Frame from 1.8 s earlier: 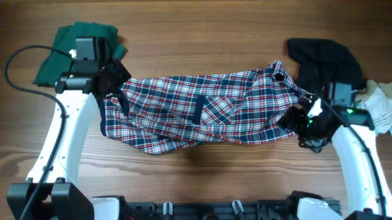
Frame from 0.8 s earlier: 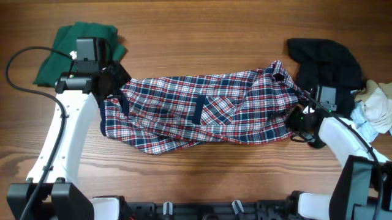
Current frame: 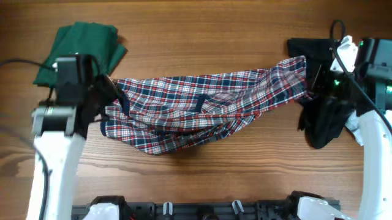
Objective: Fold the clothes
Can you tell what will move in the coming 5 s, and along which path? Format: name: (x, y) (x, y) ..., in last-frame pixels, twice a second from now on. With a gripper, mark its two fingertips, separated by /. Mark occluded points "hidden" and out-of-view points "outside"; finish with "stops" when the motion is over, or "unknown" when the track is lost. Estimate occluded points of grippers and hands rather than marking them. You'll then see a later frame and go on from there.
plaid shirt: (196, 106) (206, 103) (209, 103) (210, 104) (211, 104) (211, 104) (200, 104) (200, 114) (202, 122) (199, 99) (196, 96)
robot's left gripper: (97, 94)/(111, 85) (104, 114)/(117, 106) (138, 110)/(151, 105) (141, 111)/(153, 107) (151, 106)/(155, 104) (155, 110)/(155, 110) (107, 72)/(108, 72) (70, 81)/(70, 81) (82, 77)/(82, 77) (114, 39)/(114, 39) (112, 48)/(137, 35)
robot's right gripper: (307, 77)/(307, 77) (321, 47)/(322, 48) (320, 50)/(320, 50) (319, 53)/(320, 53) (319, 53)/(320, 53) (319, 52)/(320, 52) (323, 61)/(323, 61) (362, 90)/(363, 90) (357, 76)/(358, 76) (322, 34)/(322, 34) (276, 28)/(303, 34)

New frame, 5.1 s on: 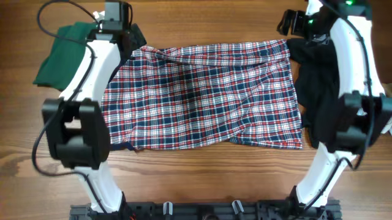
plaid shirt: (196, 96) (196, 96) (196, 96) (196, 96) (196, 96) (196, 95) (194, 106) (192, 107) (192, 104) (193, 102) (195, 102)
robot's left gripper: (110, 50)/(135, 38) (91, 96)/(124, 79) (116, 149)/(142, 129) (130, 161)/(147, 144) (138, 139)/(146, 127) (141, 132)/(142, 131) (132, 149)/(133, 149) (130, 140)/(130, 140) (129, 146)/(129, 146) (135, 117)/(135, 117) (125, 113)/(143, 93)
robot's right gripper: (279, 28)/(306, 34) (301, 58)/(338, 66) (282, 124)/(313, 136) (272, 132)/(293, 147) (284, 131)/(292, 149) (276, 138)/(276, 138) (288, 137)/(288, 137) (289, 134)/(289, 135) (297, 136)/(297, 136) (289, 111)/(289, 111) (278, 89)/(297, 108)

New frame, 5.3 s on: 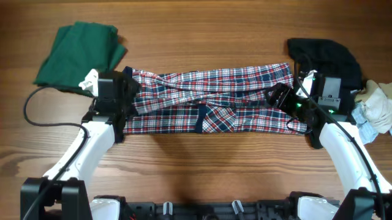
robot's left gripper: (111, 99)/(129, 78) (118, 93)/(141, 74) (125, 80)/(151, 67) (127, 68)/(150, 63) (137, 73)/(137, 73) (133, 63)/(133, 63) (133, 65)/(133, 65) (131, 65)/(131, 65) (119, 69)/(119, 69) (120, 71)/(120, 71) (128, 66)/(141, 62)
robot's right gripper: (266, 92)/(287, 104) (280, 72)/(308, 81) (272, 69)/(298, 77) (271, 64)/(295, 72) (273, 63)/(298, 71) (275, 70)/(293, 77) (277, 67)/(293, 73) (284, 76)/(284, 76) (294, 73)/(295, 74) (285, 103)/(295, 107) (272, 74)/(298, 83)

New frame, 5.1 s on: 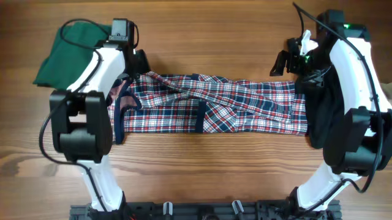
plaid shirt: (199, 105) (199, 105) (198, 105) (200, 107) (205, 112) (202, 112) (198, 113) (196, 114) stops
robot's left gripper: (132, 71)/(146, 67) (138, 71)/(144, 69) (140, 71)/(140, 71) (132, 88)/(132, 88) (128, 122)/(139, 119) (120, 111)/(147, 102) (106, 98)/(134, 84) (100, 101)/(127, 85) stops
robot's right gripper: (272, 74)/(298, 83) (271, 75)/(298, 84) (271, 76)/(298, 84) (271, 78)/(298, 86) (271, 79)/(298, 87) (269, 86)/(295, 94) (232, 97)/(253, 95) (256, 103)/(256, 103) (251, 111)/(279, 114) (270, 100)/(296, 111) (275, 115)/(300, 128)

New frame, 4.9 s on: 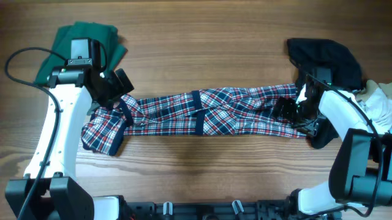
plaid shirt: (195, 114) (195, 114) (189, 114) (189, 114) (189, 114) (189, 114) (189, 114) (189, 114) (189, 114) (216, 111) (208, 111)
black garment: (325, 86) (325, 86) (323, 86) (322, 86) (322, 86) (323, 87) (343, 95) stops
pale blue cloth: hidden hidden hidden hidden hidden (363, 125) hidden hidden (385, 126) hidden (385, 126)
beige cloth: (377, 105) (377, 105) (377, 105) (377, 105) (377, 105) (377, 105) hidden hidden (388, 101) hidden (388, 101)
robot's left gripper: (100, 103)/(127, 87) (100, 102)/(127, 86) (100, 102)/(127, 86) (100, 101)/(127, 85) (100, 101)/(127, 85) (103, 105)/(130, 90) (103, 105)/(130, 90) (105, 101)/(131, 86) stops
robot's right gripper: (273, 116)/(298, 129) (286, 116)/(304, 126) (279, 118)/(279, 119) (275, 112)/(292, 121) (308, 92)/(314, 96) (315, 99)/(316, 101) (333, 79)/(341, 92) (290, 109)/(304, 119) (270, 110)/(283, 116) (302, 101)/(302, 102) (268, 90)/(269, 91)

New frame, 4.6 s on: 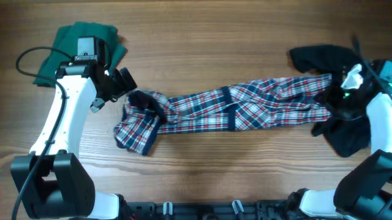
plaid shirt: (222, 110) (204, 112) (179, 115) (206, 109) (216, 110) (202, 113) (197, 115) (204, 113) (207, 112) (208, 112) (210, 111)
robot's left gripper: (105, 101)/(131, 86) (108, 101)/(134, 85) (108, 101)/(134, 86) (108, 103)/(134, 87) (108, 103)/(134, 87) (108, 103)/(134, 88) (108, 103)/(134, 88) (108, 103)/(134, 87) (111, 107)/(136, 92) (139, 142)/(159, 126) (147, 87)/(147, 87)
robot's right gripper: (315, 97)/(315, 98) (251, 95)/(252, 95) (221, 106)/(221, 106) (288, 84)/(288, 84) (280, 89)/(281, 89) (210, 111)/(210, 110) (192, 101)/(209, 96) (245, 101)/(246, 102) (248, 93)/(259, 94) (244, 87)/(267, 85) (244, 88)/(267, 87)

